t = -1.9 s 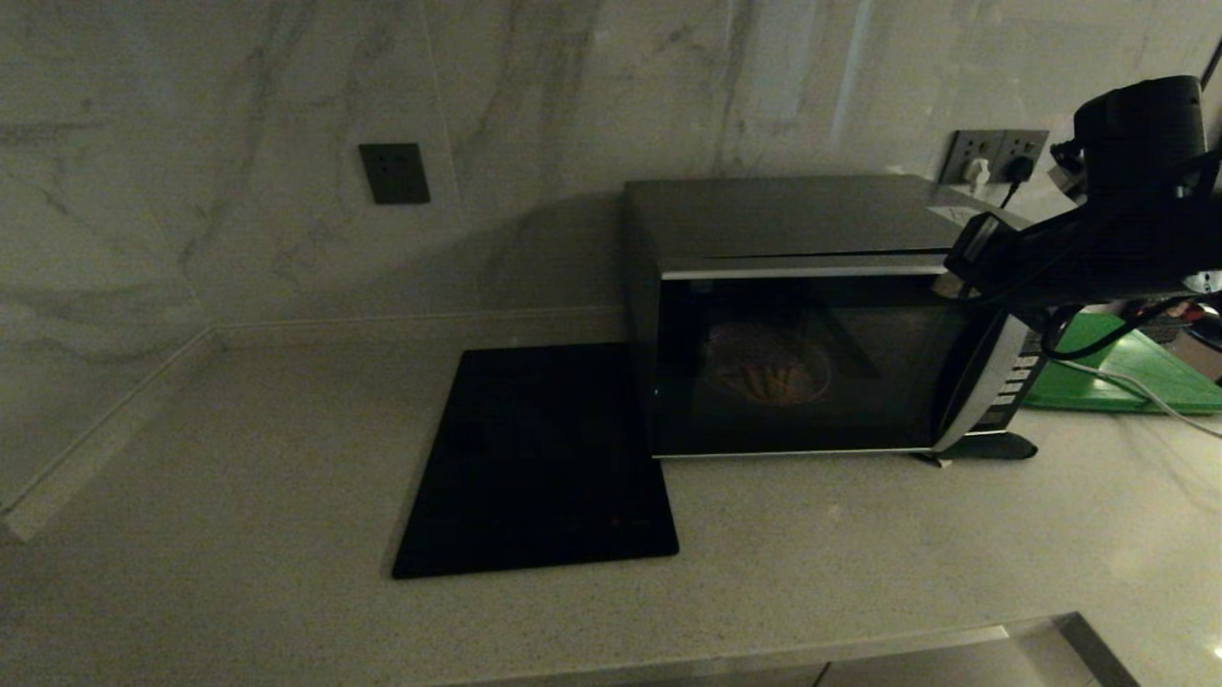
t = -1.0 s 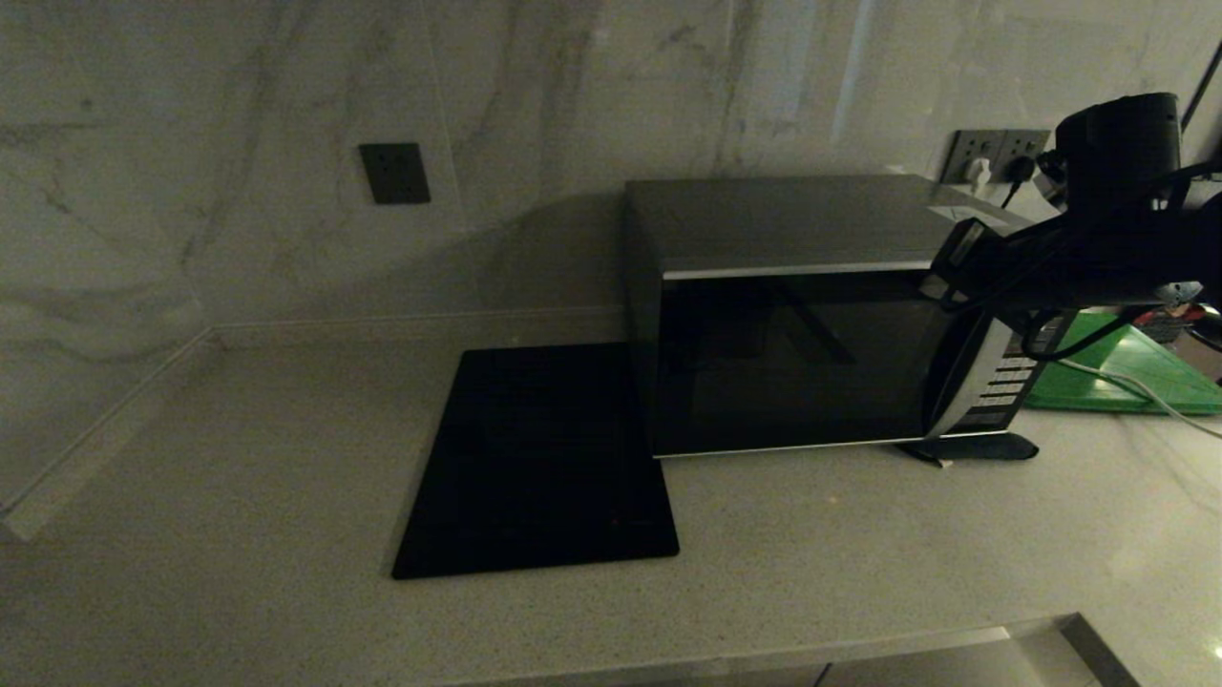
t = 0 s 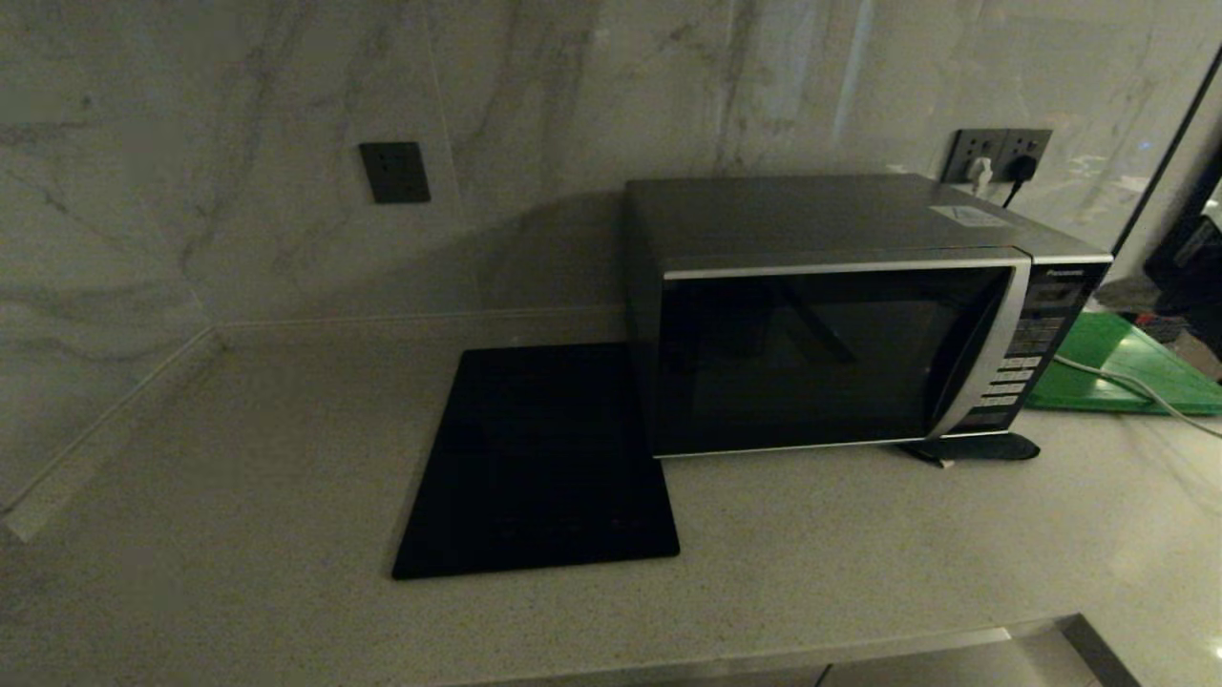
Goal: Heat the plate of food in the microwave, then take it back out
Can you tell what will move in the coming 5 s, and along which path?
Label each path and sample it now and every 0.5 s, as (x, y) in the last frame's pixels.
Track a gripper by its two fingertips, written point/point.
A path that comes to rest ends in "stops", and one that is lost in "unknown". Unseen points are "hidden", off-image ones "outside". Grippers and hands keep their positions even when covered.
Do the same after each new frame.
robot's right gripper: (1105, 294)/(1107, 296) (1140, 343)/(1140, 345) (1095, 394)/(1095, 395) (1045, 450)/(1046, 452) (1008, 453)/(1009, 454) (1000, 441)/(1000, 442) (993, 425)/(993, 426) (981, 417)/(981, 418) stops

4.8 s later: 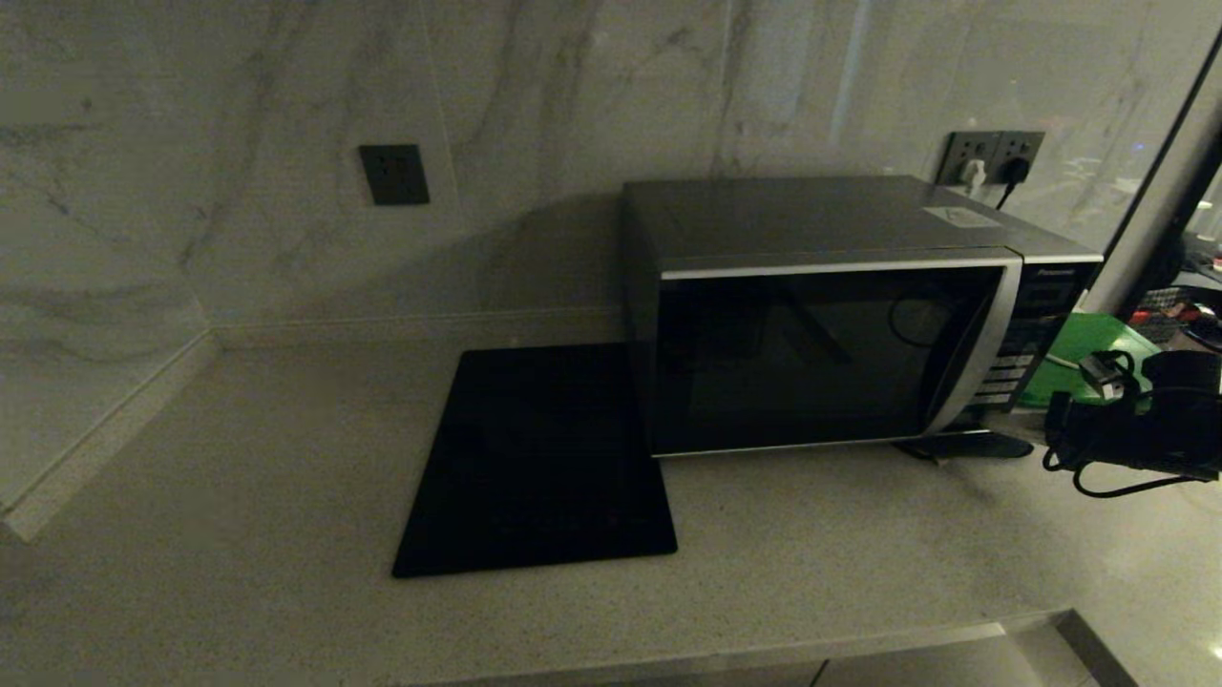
robot's right gripper: (984, 414)/(984, 415) (988, 414)/(989, 414) (1056, 399)/(1057, 400) outside outside outside outside outside stops

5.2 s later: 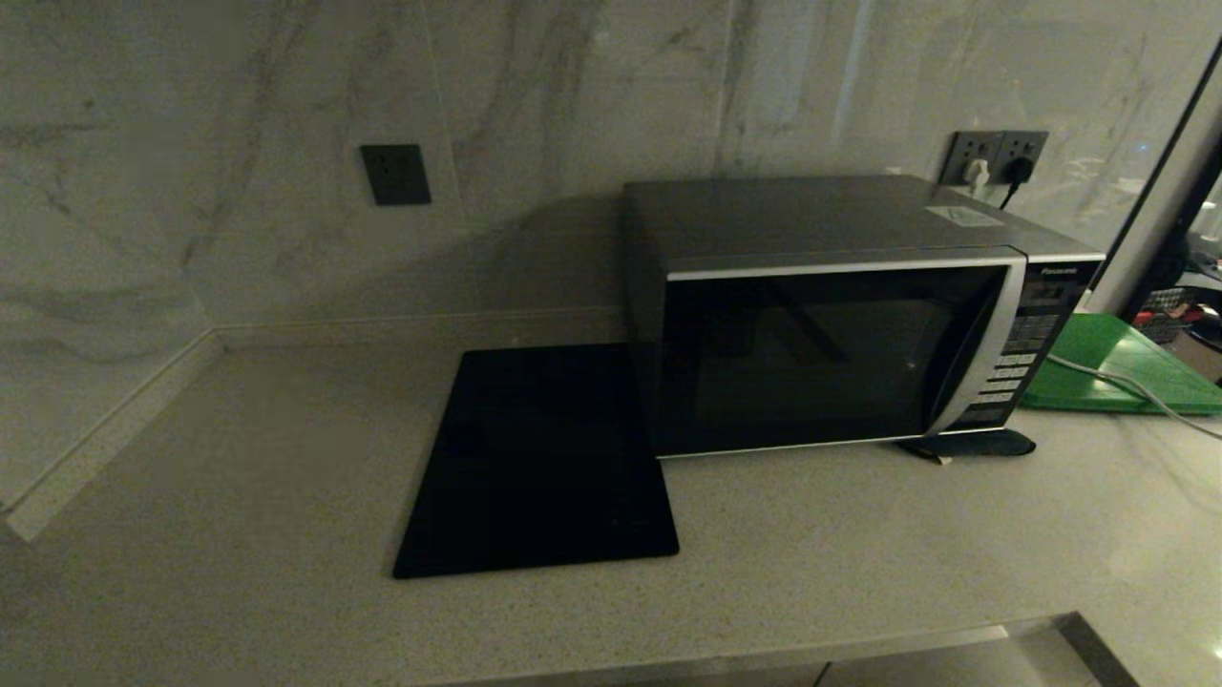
robot's right gripper: outside outside outside outside outside outside outside outside outside (1176, 417)/(1180, 417) (1155, 361)/(1159, 360)

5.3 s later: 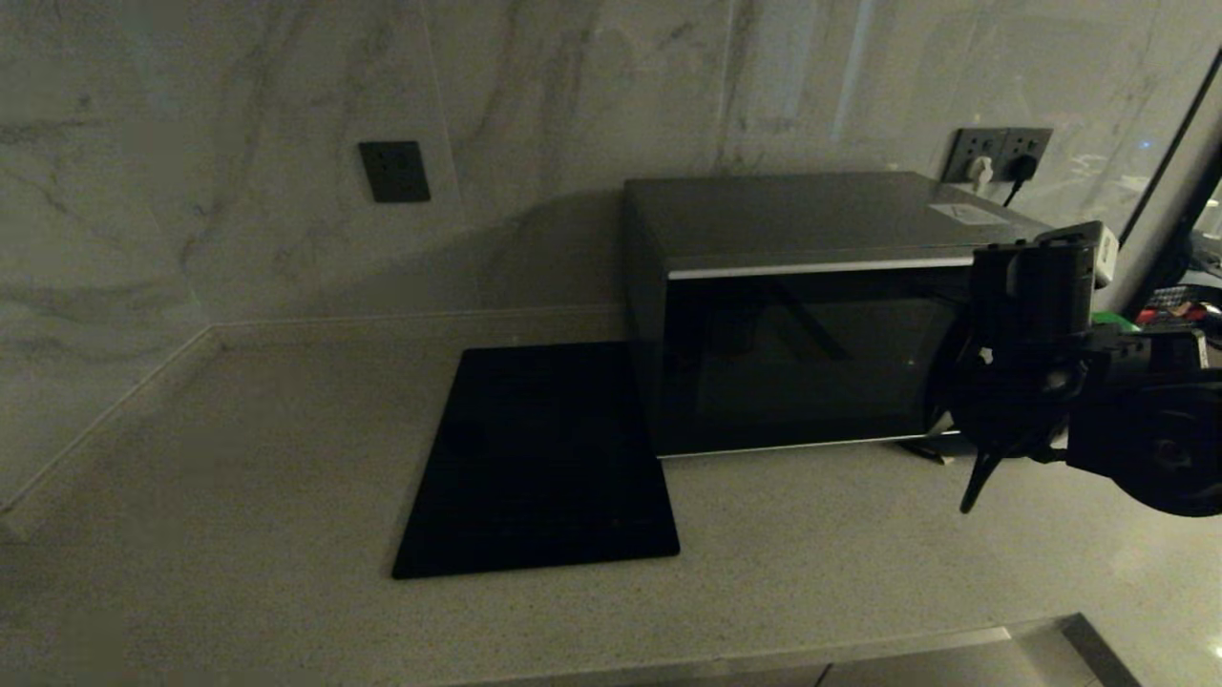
robot's right gripper: (1151, 347)/(1155, 347) (1167, 322)/(1171, 322) (1129, 339)/(1154, 341) (1077, 369)/(1172, 380) (1047, 341)/(1157, 371) (1004, 333)/(1102, 370) (996, 335)/(1091, 369) (982, 339)/(1073, 372) (960, 345)/(1052, 375) (952, 349)/(1042, 375) (971, 343)/(1060, 371)

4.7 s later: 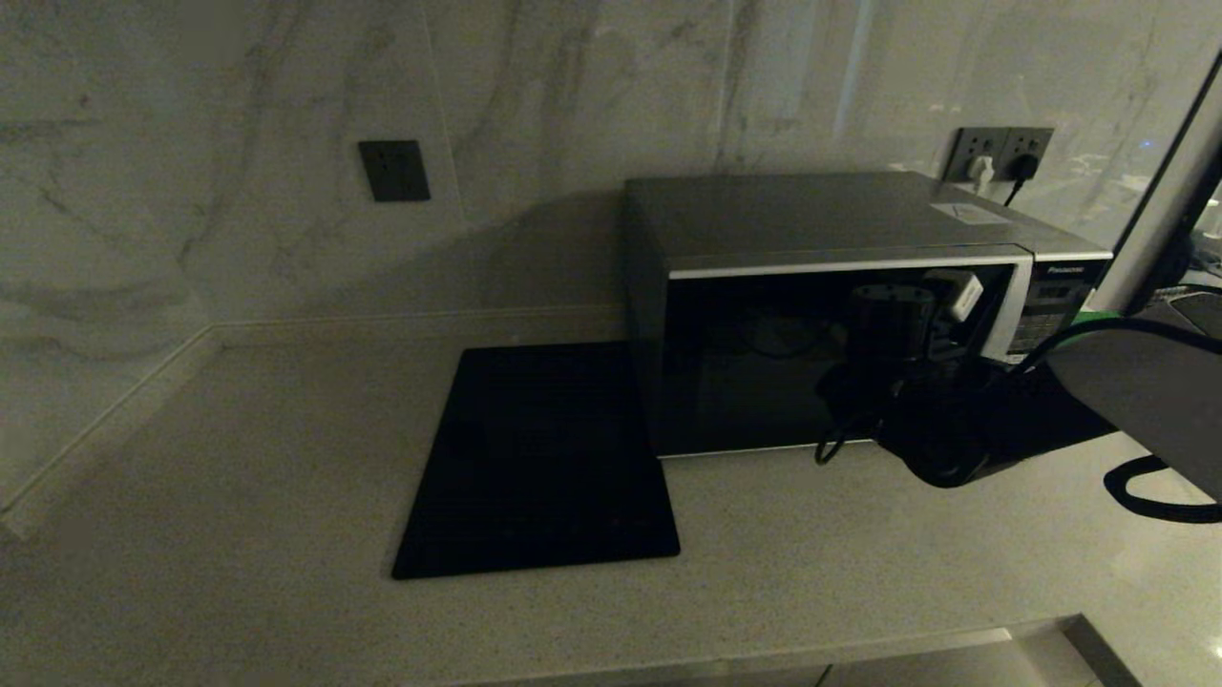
robot's right gripper: (959, 345)/(1049, 372) (975, 344)/(1063, 372) (991, 358)/(1080, 387) (1001, 360)/(1071, 382) (1012, 363)/(1058, 378) (1027, 374)/(1056, 384) (1027, 373)/(1054, 381) (979, 369)/(1038, 387) (955, 361)/(1042, 376) (1018, 273)/(1158, 259) outside

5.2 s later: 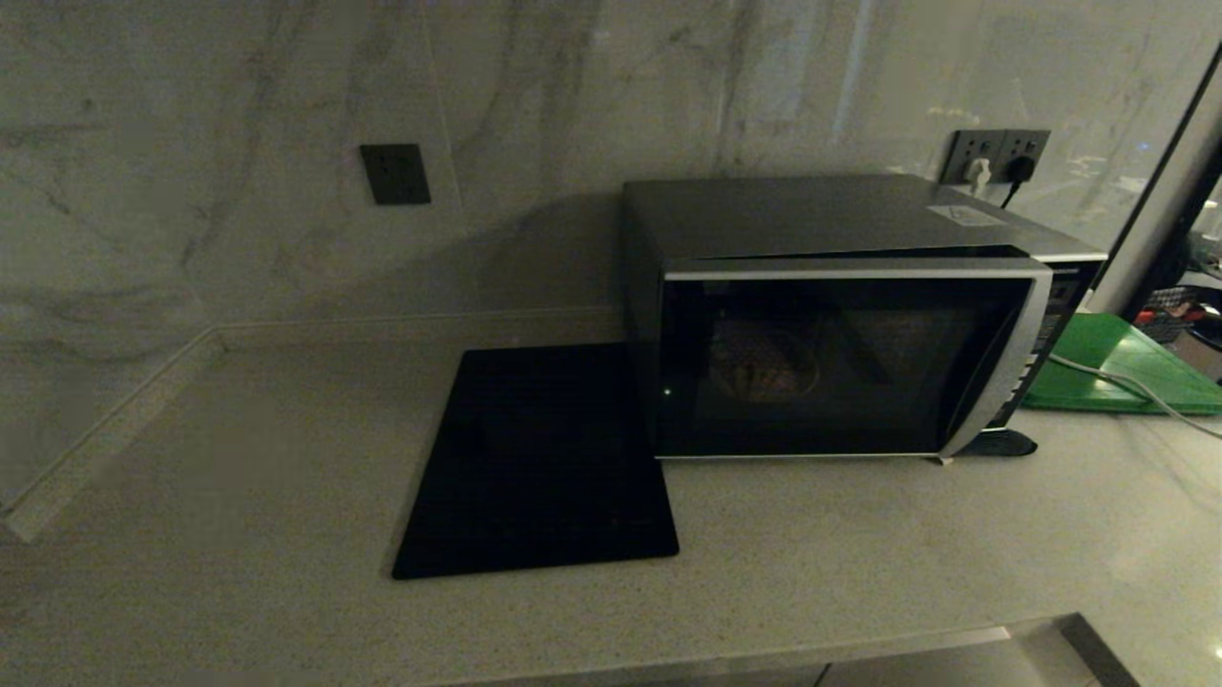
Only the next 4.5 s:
robot's right gripper: outside outside outside outside outside outside outside outside (1108, 243)/(1110, 244) (1059, 226)/(1061, 227)

